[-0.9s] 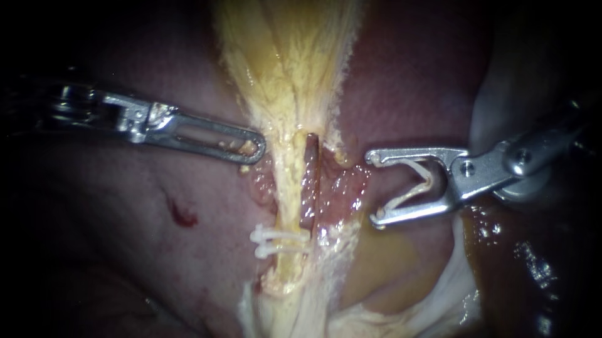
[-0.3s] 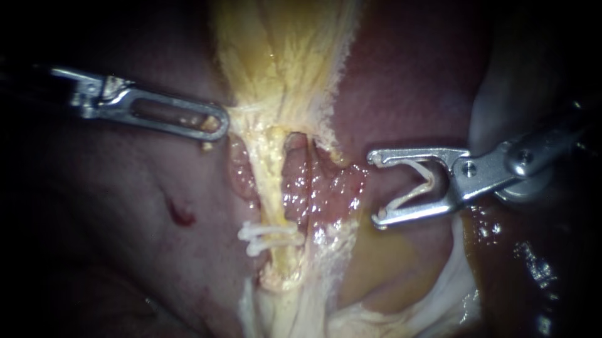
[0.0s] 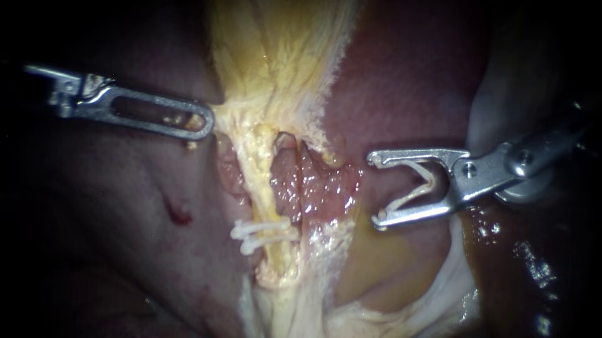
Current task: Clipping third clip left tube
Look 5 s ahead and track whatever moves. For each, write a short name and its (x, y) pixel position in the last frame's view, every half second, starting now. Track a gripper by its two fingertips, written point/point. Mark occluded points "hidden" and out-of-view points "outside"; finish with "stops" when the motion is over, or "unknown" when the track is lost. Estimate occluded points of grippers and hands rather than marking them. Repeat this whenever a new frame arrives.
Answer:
white surgical clip: (406, 186) (360, 196) (325, 195) (314, 192) (301, 198) (280, 202) (261, 206) (258, 207) (255, 207) (253, 211) (258, 201)
left gripper: (213, 121)/(210, 128) (217, 126)/(214, 131) (217, 126)/(214, 131) (218, 126)/(215, 131) (218, 127)/(215, 132) (222, 127)/(219, 133) stops
right gripper: (369, 158)/(373, 223) (325, 169)/(329, 232) (292, 171)/(292, 230) (282, 171)/(283, 222) (269, 176)/(269, 229) (254, 179)/(248, 233) (239, 183)/(230, 236) (230, 185)/(228, 236) (220, 188)/(225, 236) (215, 194)/(225, 239) (221, 184)/(228, 225)

